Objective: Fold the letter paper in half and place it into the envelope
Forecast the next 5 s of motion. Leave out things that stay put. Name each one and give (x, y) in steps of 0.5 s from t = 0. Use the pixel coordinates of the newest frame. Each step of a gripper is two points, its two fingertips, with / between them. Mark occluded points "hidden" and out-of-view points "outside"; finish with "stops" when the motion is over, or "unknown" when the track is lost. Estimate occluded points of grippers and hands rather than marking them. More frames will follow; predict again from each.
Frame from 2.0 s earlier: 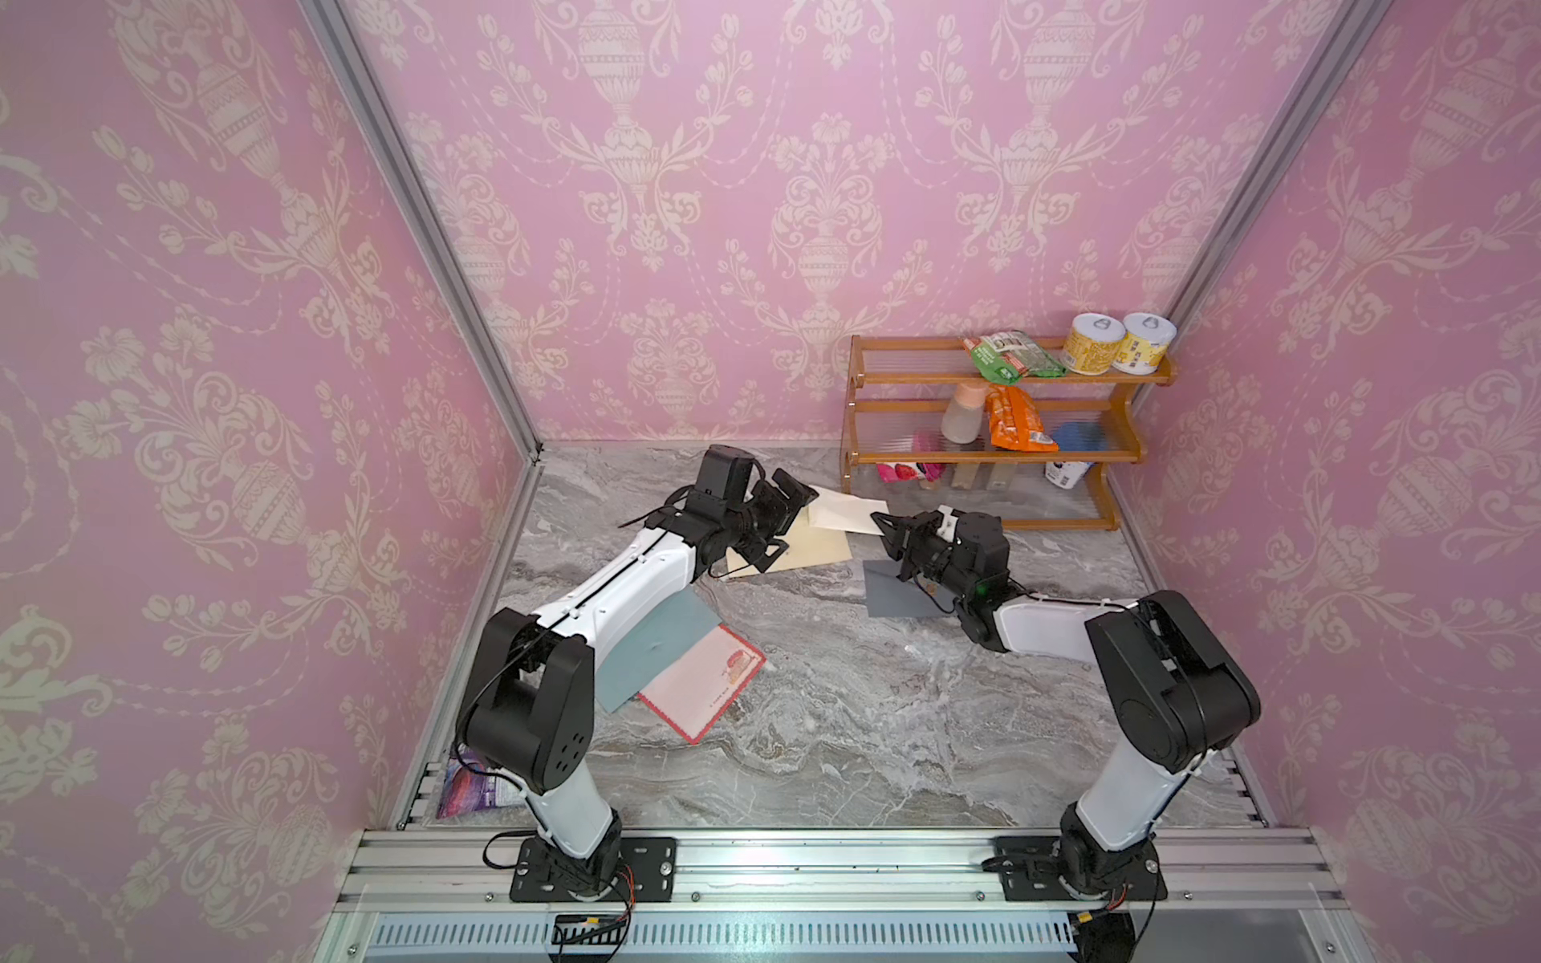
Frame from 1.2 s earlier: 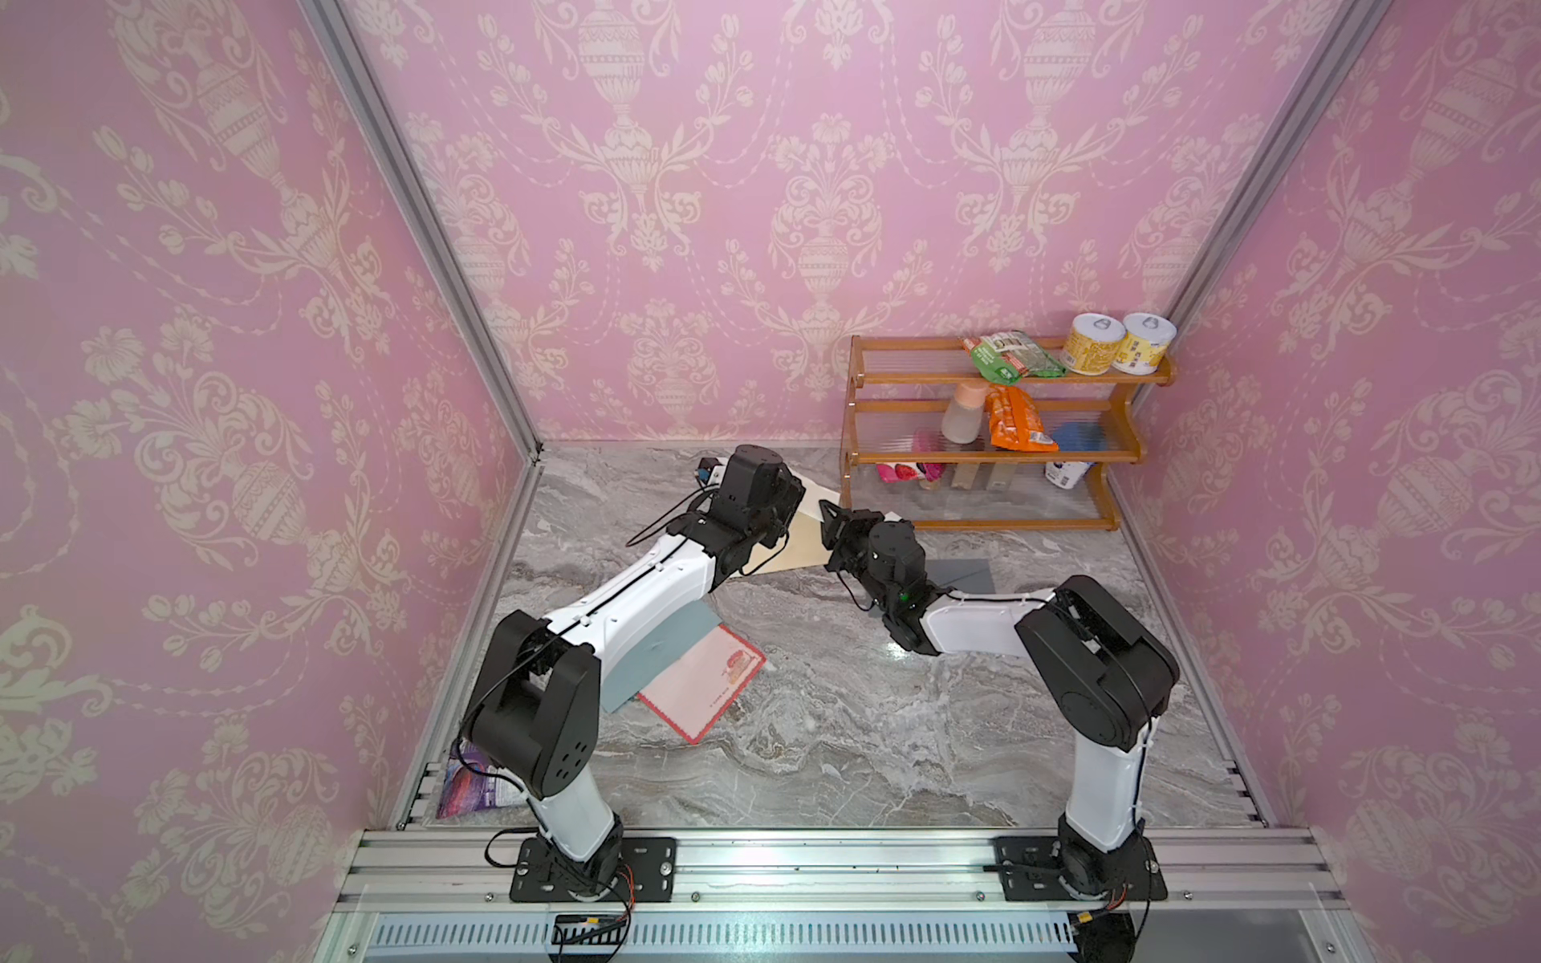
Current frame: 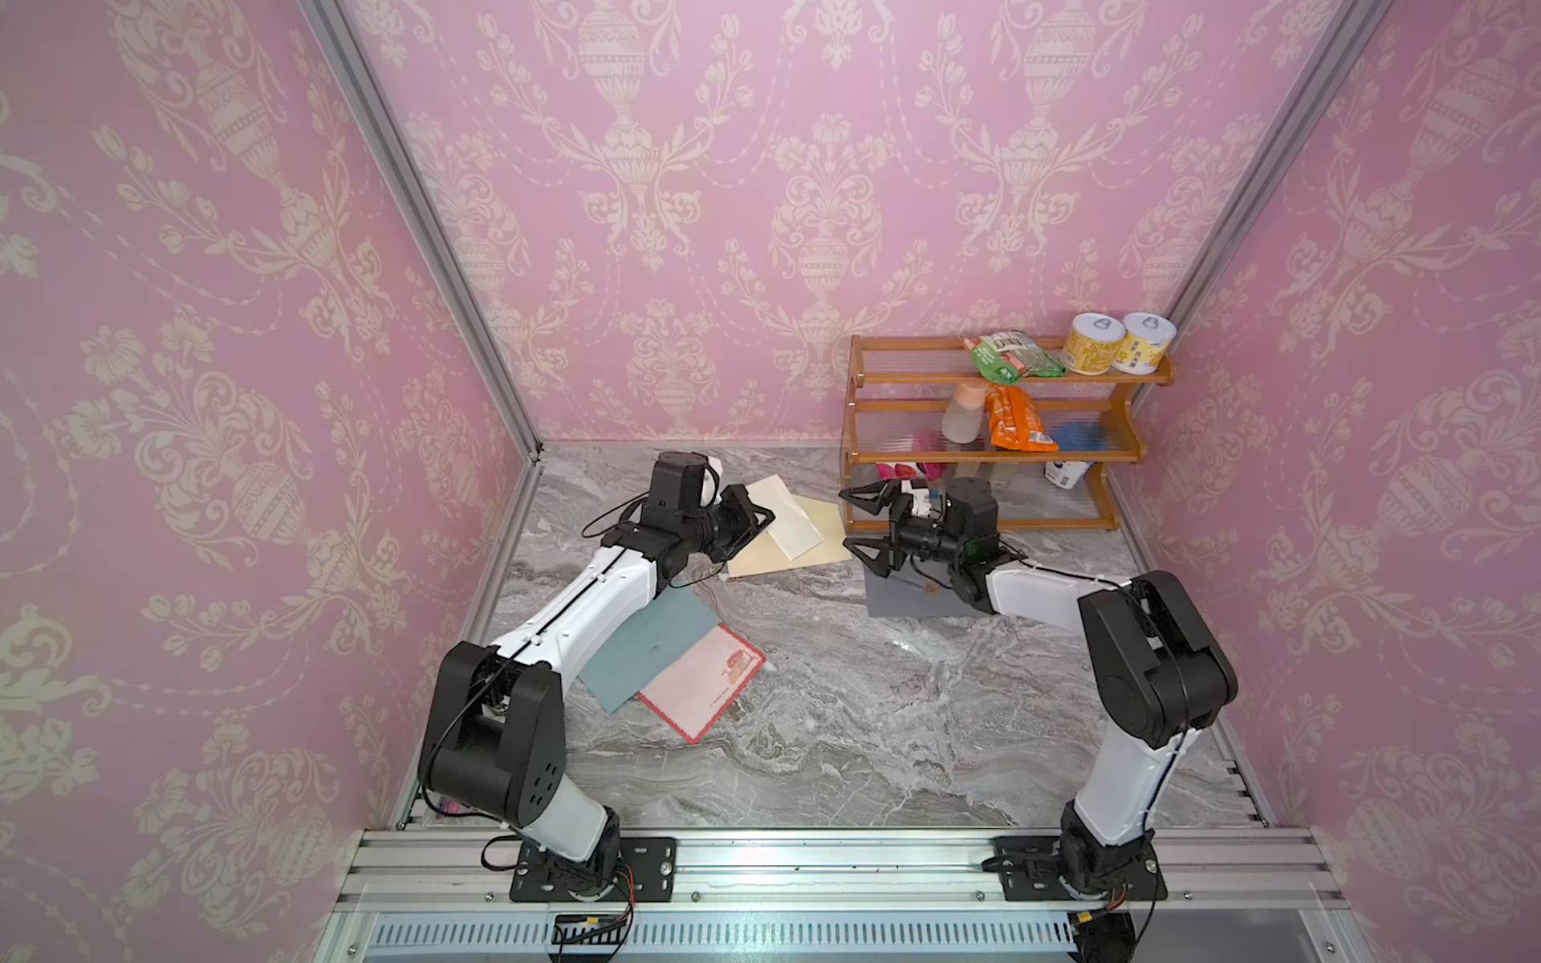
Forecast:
white letter paper: (785, 518) (825, 527) (837, 540) (836, 551) (833, 569) (840, 584) (845, 592) (850, 599) (856, 611) (858, 620) (860, 624)
robot's left gripper: (773, 517)/(773, 516) (814, 521)/(815, 521) (829, 538)/(829, 538) (823, 545)/(823, 545) (806, 563)/(826, 553) (743, 515)/(795, 508) (741, 488)/(791, 489) (732, 492)/(778, 485) (738, 512)/(781, 497) (738, 543)/(782, 528) (742, 532)/(791, 527)
robot's right gripper: (841, 493)/(844, 540) (829, 497)/(831, 539) (832, 524)/(833, 532) (834, 528)/(836, 550) (836, 557)/(836, 558) (843, 571)/(843, 572) (844, 576)/(845, 577) (853, 587)/(854, 587) (860, 597)/(861, 597) (861, 605)/(862, 606) (864, 615)/(864, 616)

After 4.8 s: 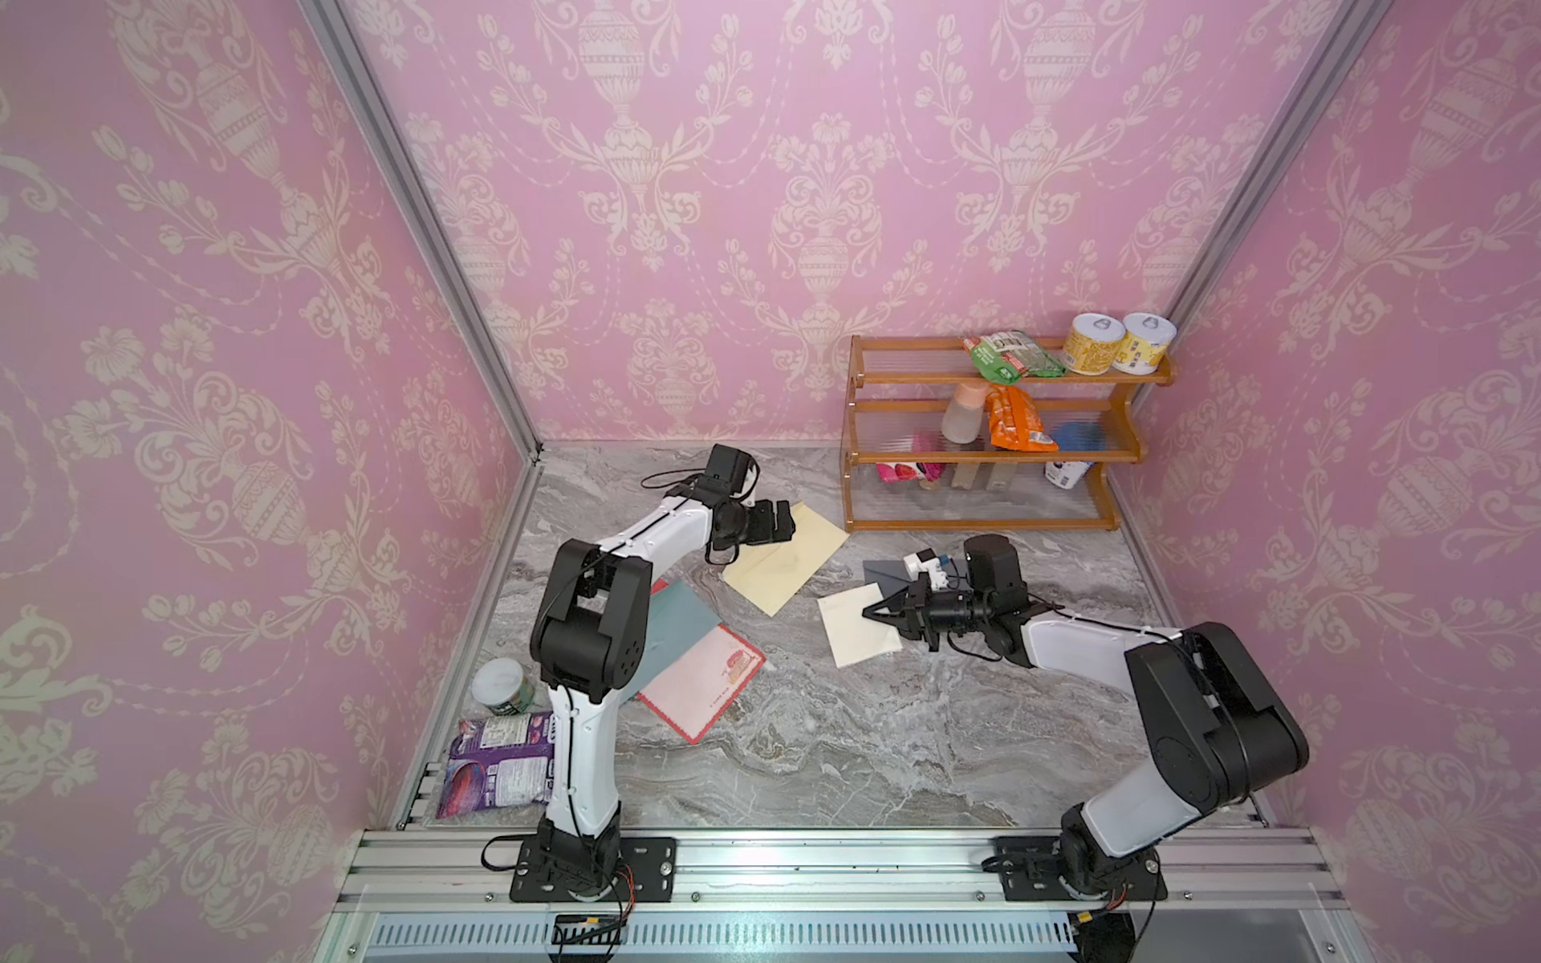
white letter paper: (860, 624) (860, 626) (862, 628) (866, 599) (851, 567) (833, 562) (813, 557) (807, 563) (807, 580) stops
cream envelope: (783, 559) (783, 559) (787, 559) (783, 542) (786, 565) (792, 581) (796, 591) stops
robot's left gripper: (744, 535)/(792, 528) (744, 531)/(786, 529) (759, 540)/(770, 539) (762, 526)/(763, 526) (765, 539)/(765, 539) (771, 558)/(772, 558) (778, 562)/(779, 562) (782, 562)/(783, 562) stops
robot's right gripper: (863, 613)/(863, 613) (864, 614)/(864, 615) (867, 618)/(867, 618) (872, 590)/(872, 590) (857, 558)/(858, 558) (846, 547)/(847, 548) (818, 539)/(819, 540) (796, 539)/(796, 540) (798, 552)/(799, 552) (802, 566)/(803, 567) (798, 554)/(813, 561)

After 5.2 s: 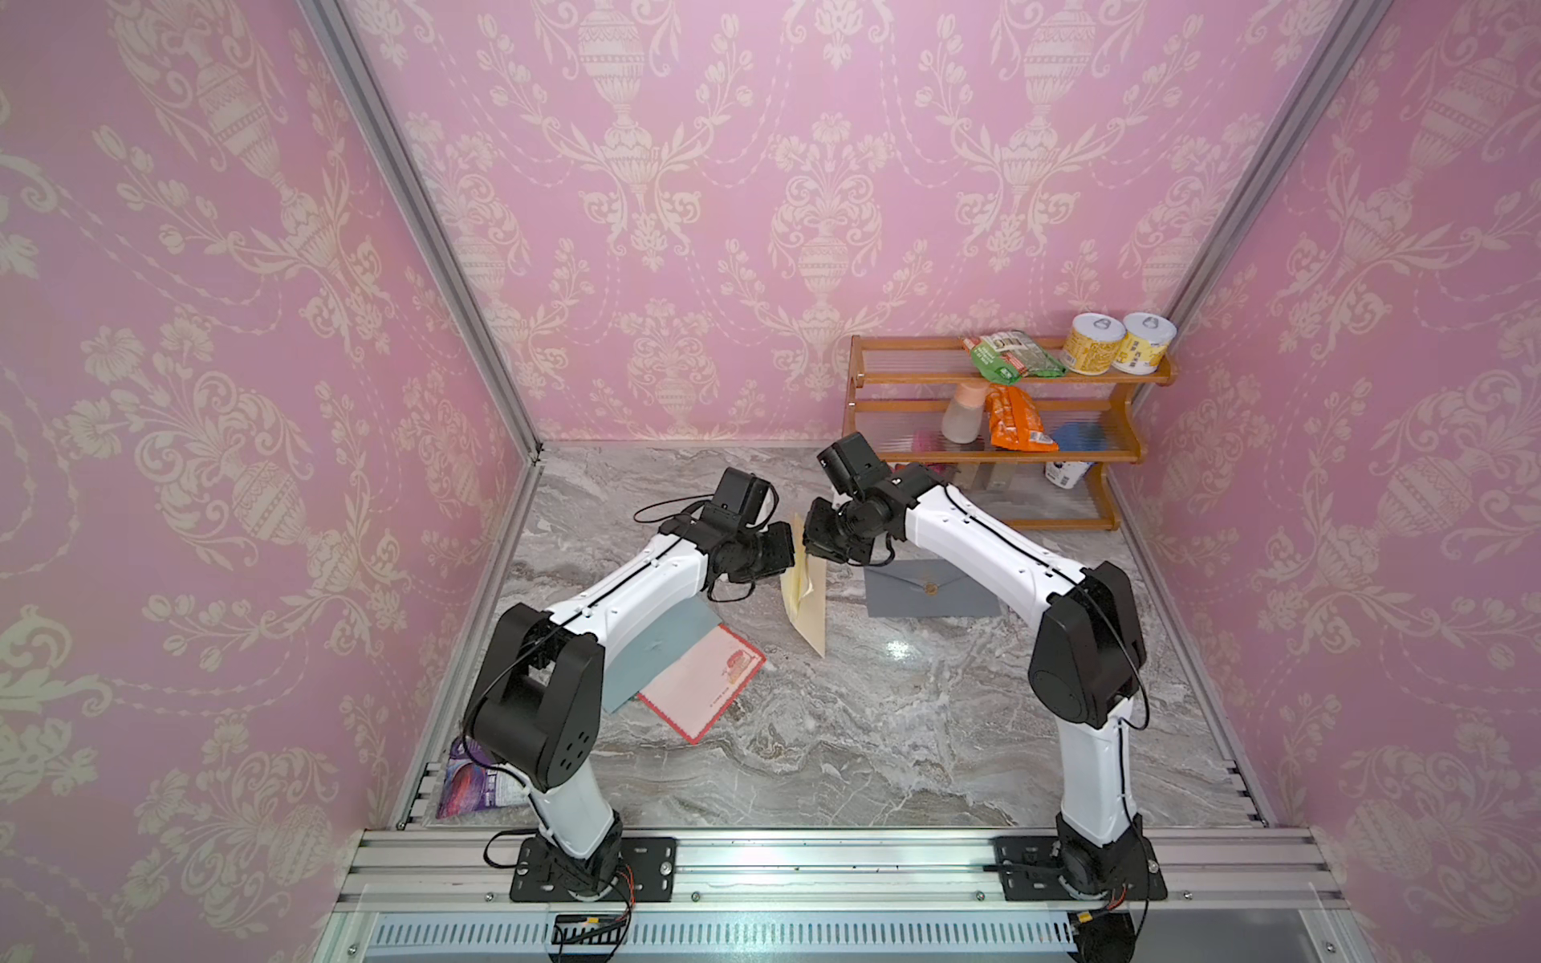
cream envelope: (804, 590) (804, 592) (804, 595) (804, 595) (810, 599) (814, 607) (821, 616) (821, 616) (824, 611) stops
robot's left gripper: (790, 559)/(791, 558) (792, 559)/(792, 559) (794, 561)/(795, 561) (794, 562)/(795, 562) (792, 562)/(792, 562) (777, 601)/(778, 601) (756, 625)/(801, 601) (765, 610)/(803, 596) (791, 594)/(792, 594) stops
robot's right gripper: (807, 548)/(813, 551) (806, 553)/(806, 553) (803, 567)/(803, 567) (804, 569)/(804, 569) (794, 547)/(826, 562) (839, 572)/(891, 600) (843, 588)/(892, 613) (823, 590)/(870, 612) (806, 605)/(860, 620) (804, 618)/(859, 629) (810, 626)/(866, 633)

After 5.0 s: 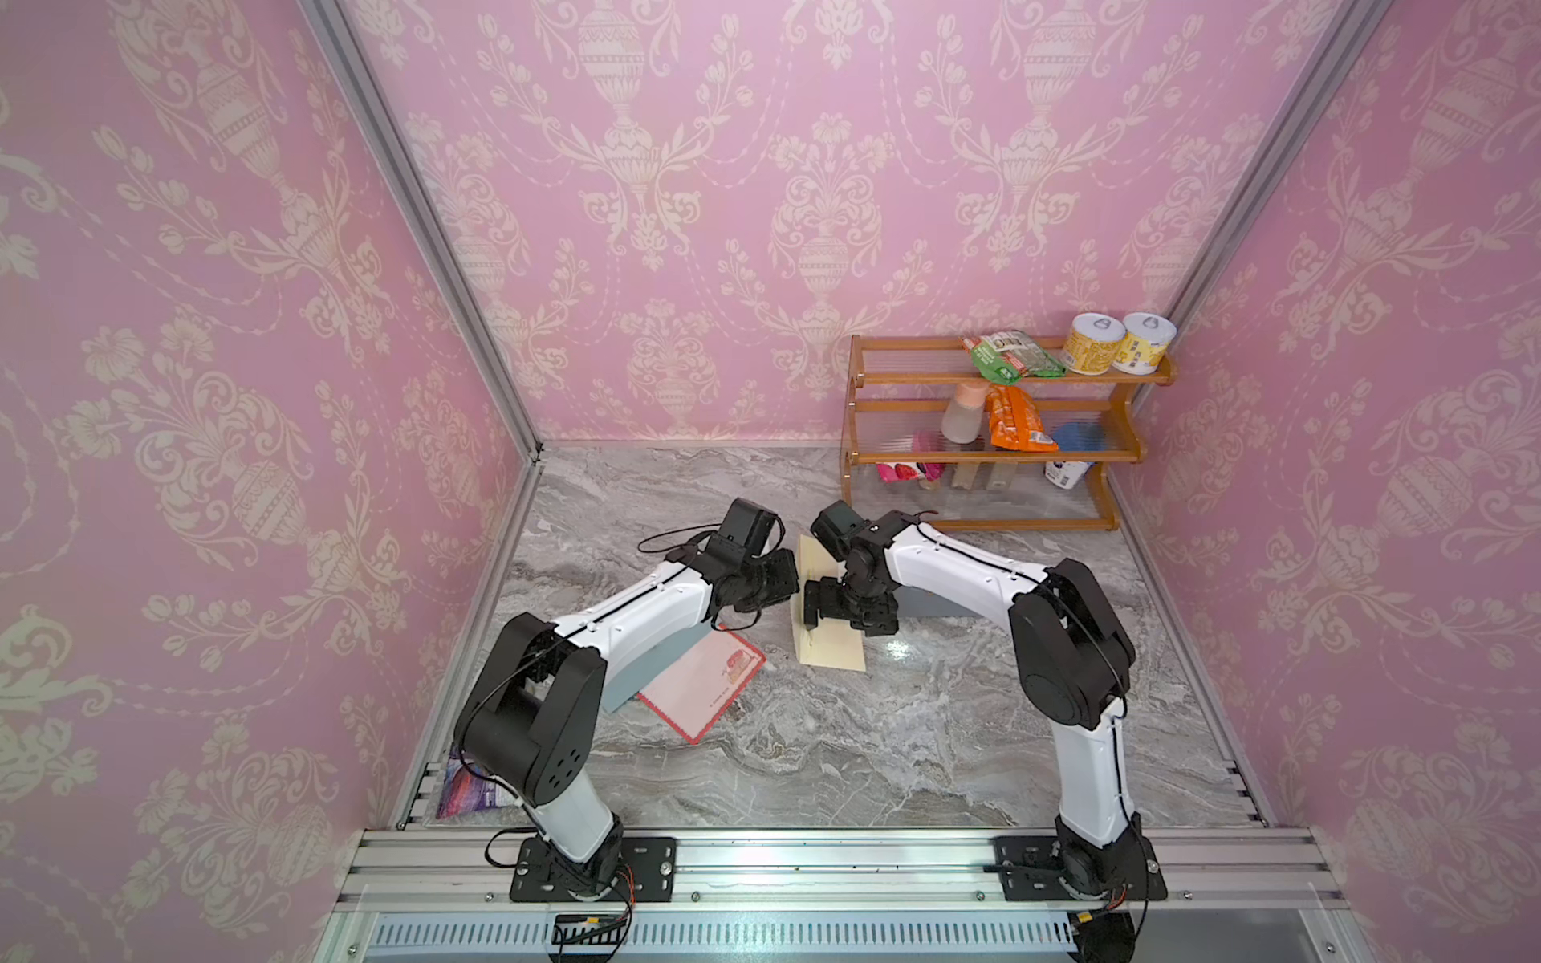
robot's left gripper: (793, 585)/(794, 585) (787, 600)/(787, 599) (741, 610)/(784, 594) (741, 621)/(741, 621) (782, 617)/(782, 617) (800, 619)/(801, 619) (801, 621)/(801, 621) (799, 625)/(800, 625) (815, 625)/(816, 625) (818, 623)/(818, 623) (828, 619)/(828, 619)
robot's right gripper: (810, 626)/(866, 633) (812, 620)/(862, 625) (839, 621)/(839, 621) (843, 633)/(844, 633) (839, 636)/(840, 636) (838, 633)/(839, 633) (819, 608)/(819, 608) (823, 614)/(824, 614) (830, 615)/(831, 615) (856, 631)/(857, 631) (856, 632)/(857, 632)

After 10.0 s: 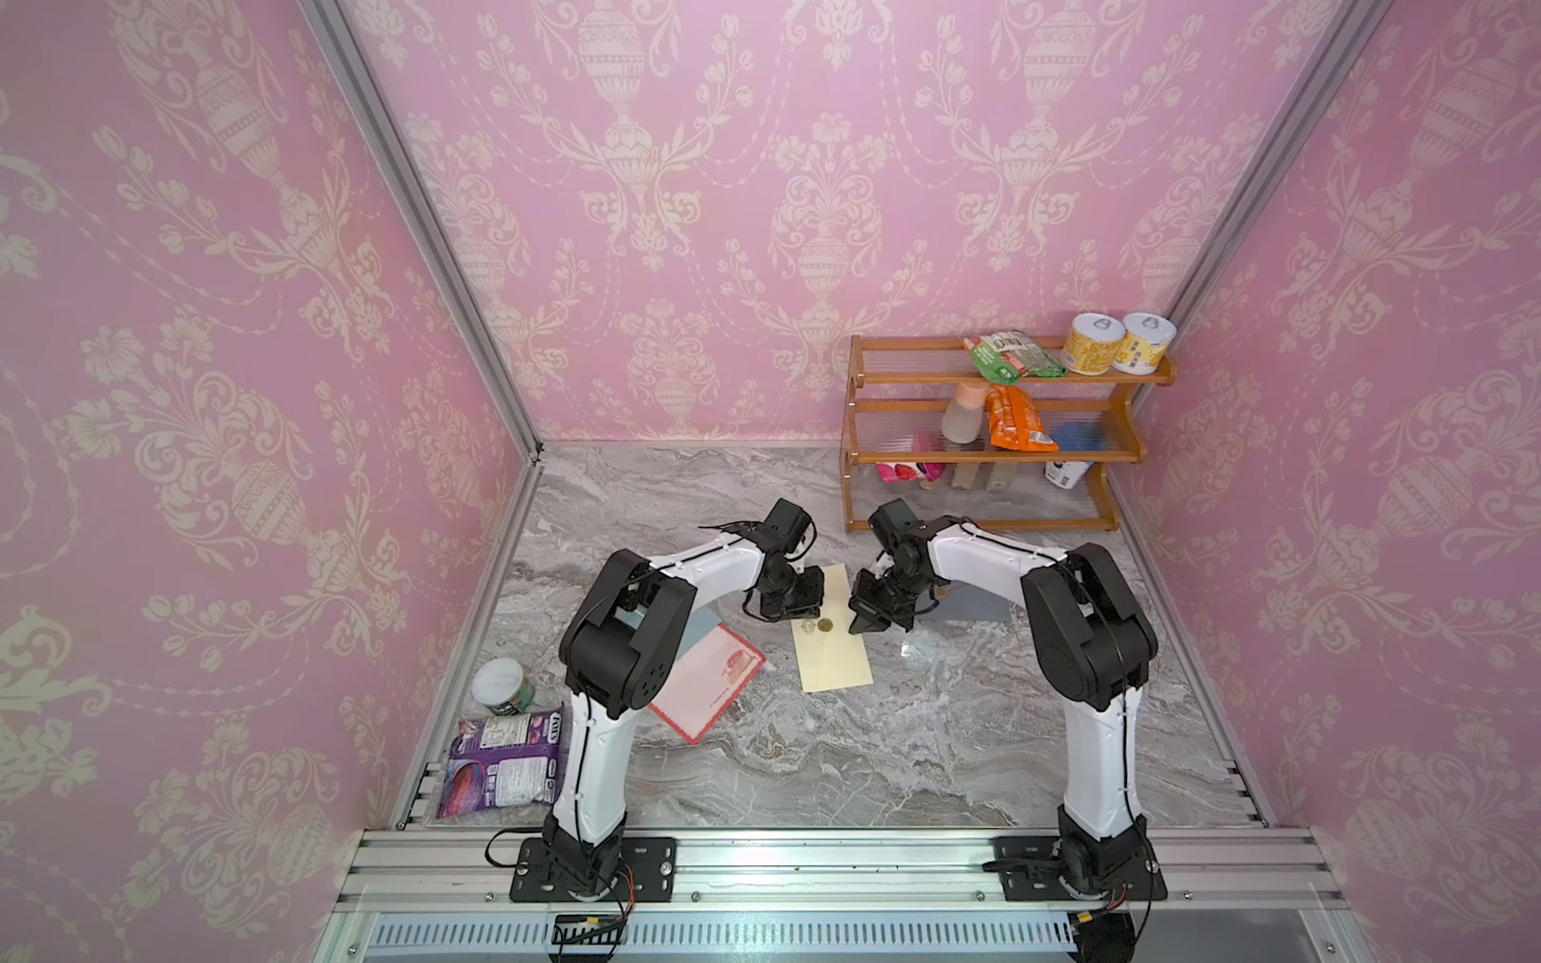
cream envelope: (828, 628) (828, 628) (826, 626) (826, 626) (826, 626) (824, 623) (795, 583) (765, 524) stops
robot's left gripper: (817, 615)/(818, 615) (828, 619)/(828, 619) (807, 603)/(819, 604) (804, 603)/(840, 605) (835, 632)/(860, 632) (813, 635)/(838, 634) (785, 592)/(809, 586) (758, 537)/(780, 521) (741, 526)/(787, 501) (666, 604)/(726, 582) (667, 675)/(727, 658)
robot's right gripper: (851, 631)/(852, 632) (851, 631)/(852, 631) (848, 618)/(849, 618) (877, 584)/(927, 617) (914, 603)/(966, 639) (917, 622)/(968, 660) (914, 614)/(962, 655) (900, 578)/(946, 617) (874, 565)/(924, 596) (830, 595)/(884, 615) (819, 601)/(873, 619)

